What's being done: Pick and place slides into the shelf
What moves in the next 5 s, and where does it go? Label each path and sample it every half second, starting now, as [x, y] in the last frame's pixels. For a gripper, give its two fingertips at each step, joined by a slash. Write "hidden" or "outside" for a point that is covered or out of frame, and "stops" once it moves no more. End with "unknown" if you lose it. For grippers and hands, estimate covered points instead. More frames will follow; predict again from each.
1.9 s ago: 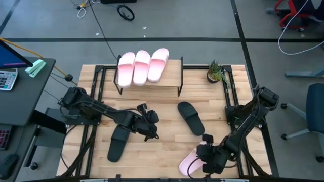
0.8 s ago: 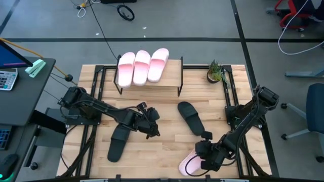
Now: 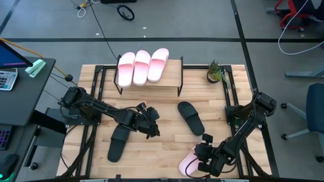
pink slide: [196, 157] [196, 157] [197, 157] [204, 156] [213, 149] [218, 148] [218, 148] [217, 148] [217, 147] [216, 152] [215, 158]
robot's right gripper: [194, 154]/[195, 150] [195, 153]/[195, 148] [194, 165]/[194, 160] [203, 164]/[204, 160] [216, 151]/[217, 148] [220, 156]/[221, 154] [213, 156]/[213, 153] [220, 150]/[221, 144] [219, 147]/[221, 140] [221, 140]/[224, 134] [215, 146]/[216, 146]

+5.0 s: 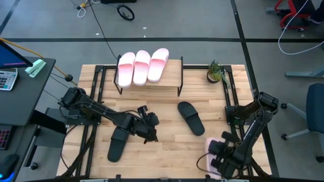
pink slide: [215, 158] [194, 116] [176, 80] [174, 73] [173, 67] [175, 65] stops
robot's left gripper: [156, 120]/[156, 120] [154, 116]/[154, 116] [152, 110]/[152, 111] [150, 110]/[150, 110] stops
robot's right gripper: [215, 146]/[216, 146] [187, 123]/[187, 122] [178, 69]/[178, 69] [174, 61]/[174, 61] [179, 59]/[179, 59] [180, 58]/[180, 57] [181, 54]/[182, 54] [179, 56]/[180, 55] [176, 59]/[177, 57] [178, 60]/[178, 58] [178, 64]/[179, 62]

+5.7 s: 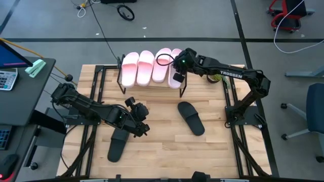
black slide: [191, 118] [191, 118] [191, 118] [191, 118] [191, 118] [191, 118] [191, 118] [191, 118] [190, 118] [185, 122] [173, 123]
robot's left gripper: [148, 110]/[148, 110] [148, 110]/[148, 111] [148, 110]/[148, 110] [148, 110]/[148, 110] [148, 110]/[148, 110] [146, 122]/[146, 123] [145, 127]/[145, 127] [146, 127]/[146, 128] [147, 128]/[147, 129] [147, 128]/[147, 128] [150, 127]/[150, 128]
robot's right gripper: [176, 66]/[178, 62] [174, 69]/[176, 65] [175, 71]/[177, 67] [174, 68]/[176, 65] [177, 71]/[180, 68] [190, 130]/[189, 125] [199, 123]/[198, 119] [193, 116]/[192, 112] [193, 115]/[192, 111] [189, 115]/[189, 114] [175, 116]/[175, 115]

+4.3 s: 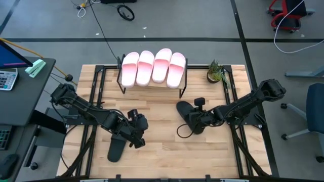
black slide: [190, 118] [178, 129] [166, 114] [166, 114] [166, 114] [167, 119] [166, 121] [166, 113] [169, 106] stops
robot's left gripper: [147, 128]/[147, 129] [148, 128]/[148, 129] [152, 127]/[152, 127] [150, 130]/[150, 131] [149, 134]/[149, 134] [147, 139]/[147, 140] [148, 143]/[148, 144] [149, 145]/[149, 145] [160, 135]/[160, 135] [170, 128]/[170, 128] [172, 123]/[172, 123]
robot's right gripper: [191, 111]/[191, 110] [179, 121]/[179, 121] [169, 107]/[169, 107] [168, 105]/[168, 104] [168, 109]/[169, 107] [168, 115]/[169, 113] [168, 115]/[168, 115] [170, 104]/[170, 104] [172, 99]/[172, 98] [172, 101]/[172, 101] [172, 103]/[172, 103]

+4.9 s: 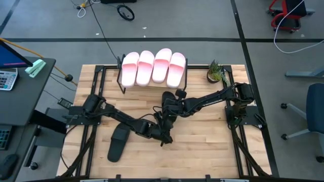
black slide: [169, 108] [170, 108] [169, 109] [169, 109] [169, 109] [169, 108] [168, 107] [168, 107] [168, 107] [167, 94] [165, 86]
robot's left gripper: [172, 123]/[172, 123] [172, 124]/[172, 124] [172, 126]/[172, 127] [171, 130]/[171, 130] [171, 130]/[171, 130] [168, 130]/[168, 130] [167, 128]/[167, 128] [166, 132]/[166, 132] [172, 130]/[172, 130] [172, 113]/[172, 113] [170, 101]/[170, 101]
robot's right gripper: [171, 103]/[171, 103] [171, 106]/[172, 104] [171, 109]/[172, 106] [174, 116]/[175, 112] [181, 117]/[181, 116] [179, 113]/[179, 113] [177, 106]/[177, 106] [177, 110]/[177, 110] [177, 109]/[177, 109] stops

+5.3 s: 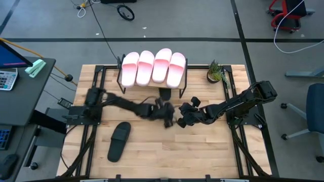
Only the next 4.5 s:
black slide: [119, 142] [119, 142] [119, 142] [127, 136] [139, 128] [149, 116] [153, 109] [155, 112] stops
robot's left gripper: [172, 111]/[172, 111] [139, 138]/[139, 138] [120, 136]/[121, 141] [119, 132]/[121, 138] [133, 128]/[133, 129] [149, 109]/[149, 109] [150, 100]/[151, 101] [151, 104]/[153, 109] [158, 114]/[161, 120] [166, 136]/[166, 137]
robot's right gripper: [179, 108]/[179, 108] [179, 115]/[179, 115] [179, 115]/[179, 115] [179, 115]/[179, 115] [179, 112]/[179, 112] stops

